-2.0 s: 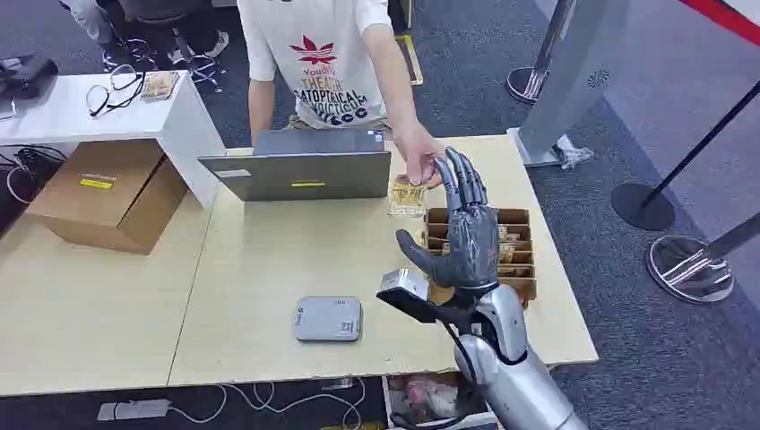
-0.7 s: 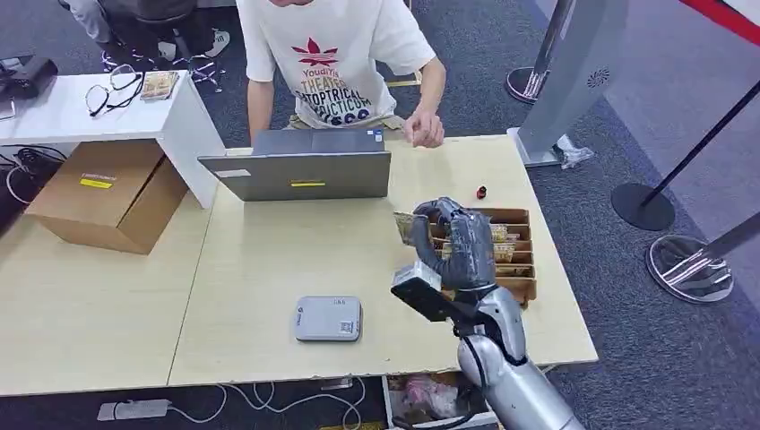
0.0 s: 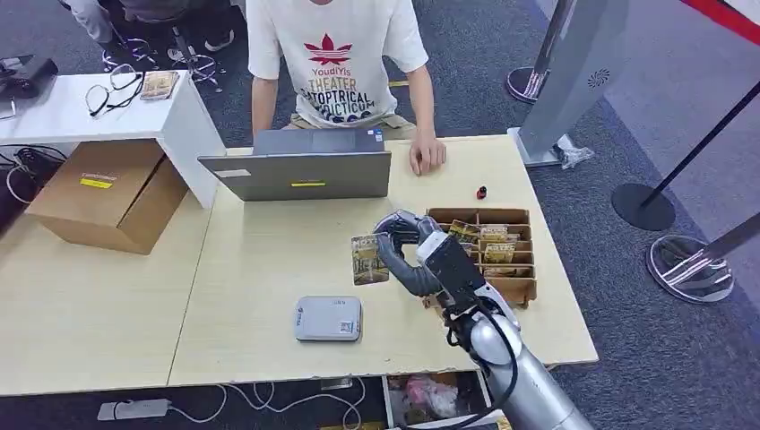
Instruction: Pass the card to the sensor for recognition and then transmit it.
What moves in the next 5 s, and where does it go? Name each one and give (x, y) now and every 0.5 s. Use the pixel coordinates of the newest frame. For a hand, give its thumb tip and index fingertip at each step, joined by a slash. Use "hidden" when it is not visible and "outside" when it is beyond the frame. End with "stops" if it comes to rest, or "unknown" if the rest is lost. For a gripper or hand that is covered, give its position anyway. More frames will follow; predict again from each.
yellow printed card: (370, 259) (346, 291) (325, 324) (322, 341) (331, 331) (342, 325) (357, 322) (364, 323) (366, 305) (370, 267) (382, 230)
robot hand: (384, 241)/(379, 230) (352, 270)/(347, 261) (327, 302)/(323, 293) (319, 321)/(317, 311) (328, 309)/(326, 301) (339, 303)/(337, 296) (354, 301)/(352, 294) (362, 301)/(359, 294) (366, 283)/(363, 276) (377, 247)/(372, 238) (392, 210)/(389, 200)

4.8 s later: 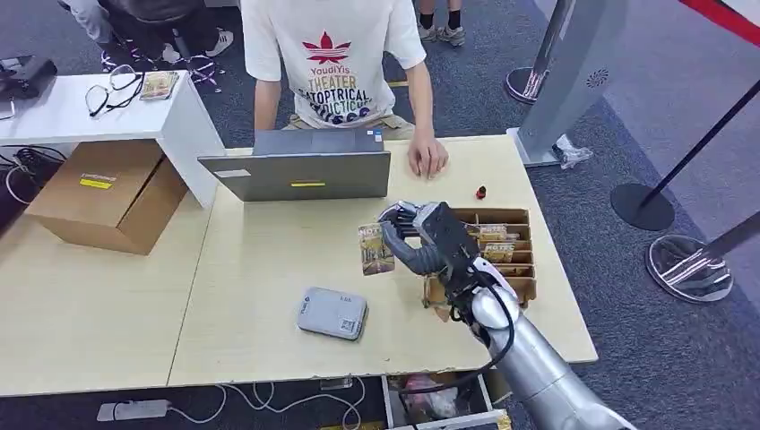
yellow printed card: (376, 248) (391, 202) (405, 156) (415, 122) (407, 135) hidden (417, 169) (422, 159) (420, 151) (424, 155) (425, 158)
robot hand: (386, 228)/(382, 219) (401, 183)/(399, 173) (416, 138)/(415, 128) (426, 106)/(426, 95) (412, 125)/(418, 106) (400, 147)/(431, 84) (420, 154)/(456, 83) (453, 208)/(476, 137) (472, 231)/(479, 188) (483, 241)/(488, 207) (495, 254)/(497, 225)
human hand on the right: (411, 162)/(418, 176) (422, 161)/(415, 169) (433, 160)/(413, 161) (441, 160)/(411, 158) (433, 161)/(413, 166) (416, 149)/(422, 169) (417, 163)/(423, 174) (418, 152)/(425, 160) (417, 144)/(425, 154) (419, 152)/(426, 163) (423, 149)/(432, 155)

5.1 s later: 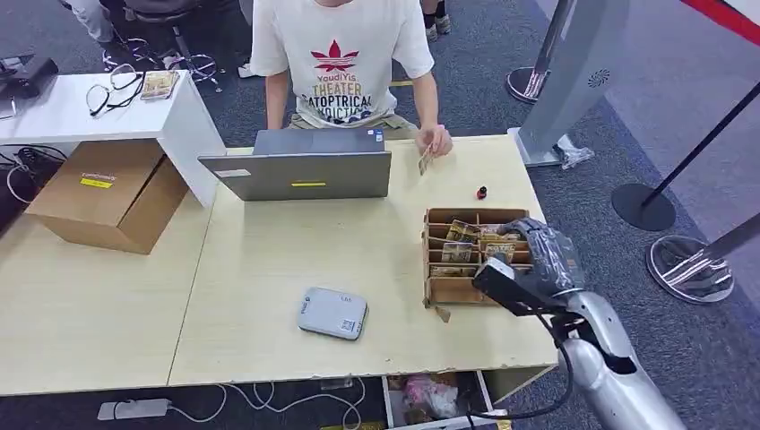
robot hand: (498, 257)/(499, 229) (503, 272)/(505, 238) (501, 261)/(500, 230) (498, 252)/(495, 223) (489, 248)/(487, 221) (486, 246)/(483, 223) (492, 244)/(489, 222) (498, 248)/(495, 224) (500, 253)/(496, 231) stops

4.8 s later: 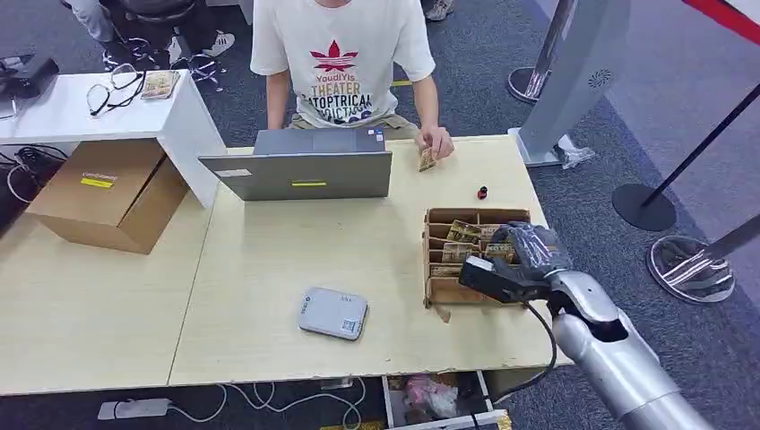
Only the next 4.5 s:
yellow printed card: (427, 153) (427, 154) (427, 155) (418, 155) (399, 153) stops
yellow hotel card: (500, 252) (501, 245) (503, 238) (503, 233) hidden hidden hidden hidden hidden hidden
robot hand: (495, 257)/(493, 240) (497, 248)/(496, 232) (500, 239)/(500, 224) (503, 219)/(503, 205) (503, 183)/(503, 170) (486, 159)/(487, 146) (450, 129)/(452, 116) (437, 141)/(435, 123) (426, 150)/(422, 123) (419, 146)/(430, 91)
human hand on the right: (422, 146)/(435, 154) (423, 148)/(436, 155) (424, 150)/(436, 155) (420, 150)/(430, 157) (412, 147)/(417, 159) (439, 145)/(437, 155) (453, 161)/(433, 160) (437, 153)/(433, 163) (425, 146)/(434, 164) (424, 139)/(435, 154)

